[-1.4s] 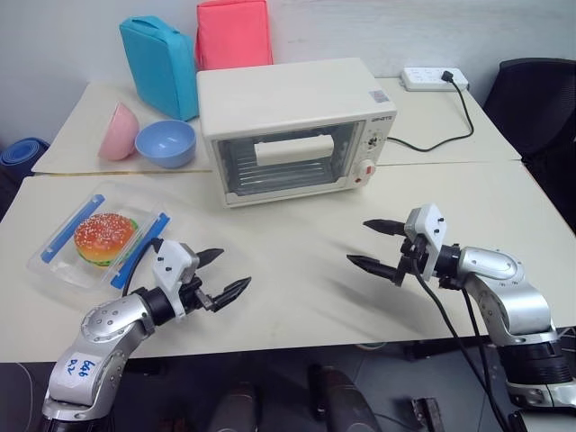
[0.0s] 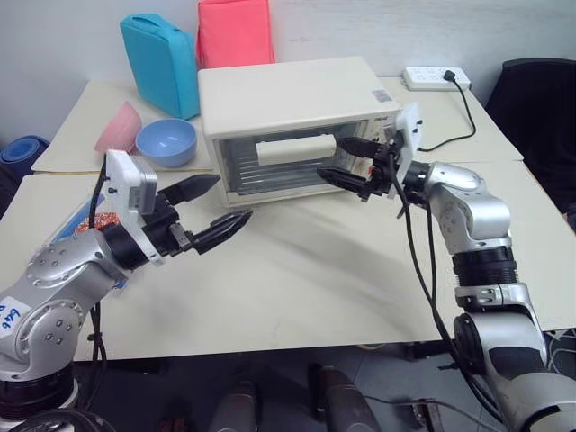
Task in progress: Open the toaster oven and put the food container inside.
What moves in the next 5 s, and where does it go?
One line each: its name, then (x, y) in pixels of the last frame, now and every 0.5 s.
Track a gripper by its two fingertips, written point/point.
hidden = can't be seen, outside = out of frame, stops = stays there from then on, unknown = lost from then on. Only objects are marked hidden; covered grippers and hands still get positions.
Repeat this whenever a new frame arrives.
glass toaster oven door with white handle: (291, 163) (291, 170) (291, 178) (295, 197) (294, 222) (295, 232) stops
clear food container with blue clips and burger: (100, 238) (100, 238) (100, 238) (100, 238) (100, 238) (100, 238) (100, 238) (100, 238) (100, 238) (95, 229) (191, 218)
left gripper: (220, 177)/(253, 212) (227, 163)/(251, 190) (235, 153)/(248, 169) (244, 168)/(251, 178) (247, 222)/(253, 230) (212, 233)/(229, 244) (85, 268)/(119, 251) (41, 269)/(52, 268) (68, 271)/(78, 273) (61, 267)/(68, 269) (148, 240)/(154, 244)
right gripper: (336, 142)/(316, 171) (323, 159)/(306, 190) (323, 175)/(305, 207) (334, 195)/(319, 229) (380, 224)/(372, 264) (364, 198)/(362, 246) (332, 191)/(338, 239) (321, 195)/(330, 243) (330, 197)/(334, 244) (344, 193)/(347, 238) (365, 201)/(362, 244)

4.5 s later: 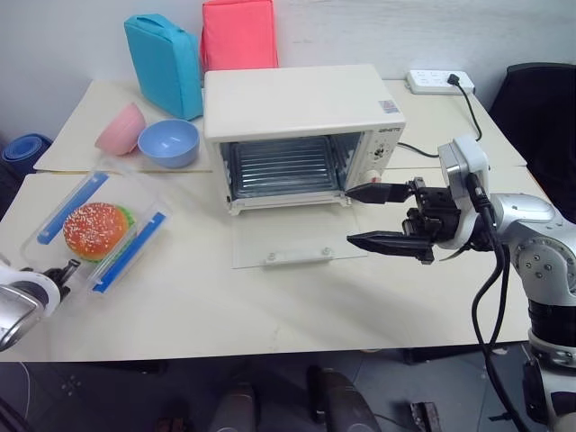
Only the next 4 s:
clear food container with blue clips and burger: (95, 229) (191, 218) (286, 206) (295, 215) (291, 198) (286, 173) (279, 160) stops
left gripper: (61, 267)/(68, 269) (148, 240)/(154, 244) (236, 212)/(239, 219) (231, 183)/(239, 186) (244, 183)/(251, 186) (264, 190)/(269, 194) (253, 179)/(258, 187) (186, 192)/(198, 221) (171, 185)/(185, 227)
right gripper: (344, 193)/(347, 238) (365, 201)/(362, 244) (387, 209)/(377, 251) (390, 224)/(381, 253) (365, 214)/(360, 231) (334, 197)/(332, 204) (325, 204)/(324, 208) (350, 267)/(350, 270) (339, 247)/(341, 251)

